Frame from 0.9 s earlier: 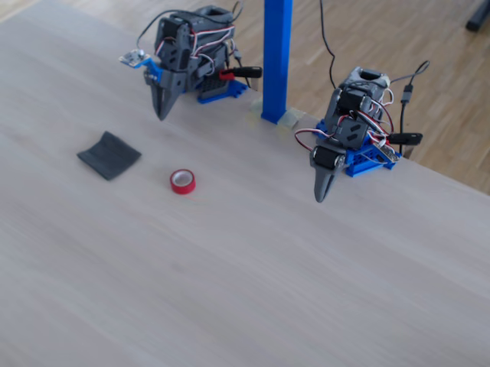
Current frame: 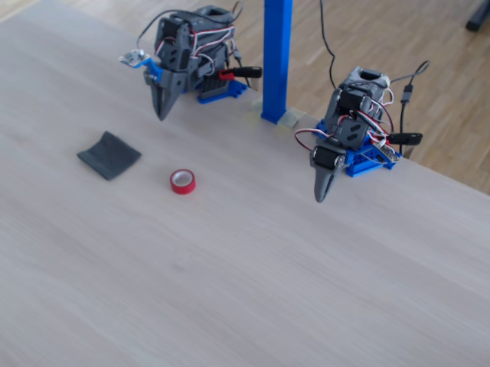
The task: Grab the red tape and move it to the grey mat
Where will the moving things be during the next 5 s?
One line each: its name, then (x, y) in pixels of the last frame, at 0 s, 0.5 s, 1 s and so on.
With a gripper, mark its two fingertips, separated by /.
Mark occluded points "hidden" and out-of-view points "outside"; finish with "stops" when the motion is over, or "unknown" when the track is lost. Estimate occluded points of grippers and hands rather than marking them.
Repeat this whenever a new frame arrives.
red tape roll: (182, 181) (182, 181) (182, 181) (182, 181) (182, 181) (182, 181) (182, 181) (182, 181) (188, 183) (181, 171) (142, 145)
left gripper: (160, 119)/(162, 119) (161, 117)/(163, 117) (159, 111)/(166, 113) (154, 110)/(170, 112) (152, 133)/(173, 133) (159, 156)/(181, 155) (159, 172)/(181, 171) (162, 181)/(183, 180) (174, 185)/(183, 183) (167, 174)/(175, 169) (128, 142)/(138, 143)

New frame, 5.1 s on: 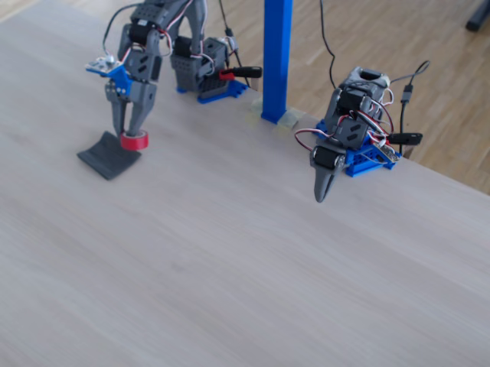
red tape roll: (134, 140) (100, 117) (89, 120) (92, 138) (106, 149) stops
left gripper: (120, 136)/(130, 138) (90, 112)/(97, 115) (80, 115)/(87, 119) (83, 132)/(90, 135) (96, 142)/(104, 147) (84, 135)/(103, 151) (65, 115)/(87, 131) (91, 108)/(101, 114) (117, 110)/(119, 112) (135, 113)/(138, 115) (152, 115)/(155, 117)

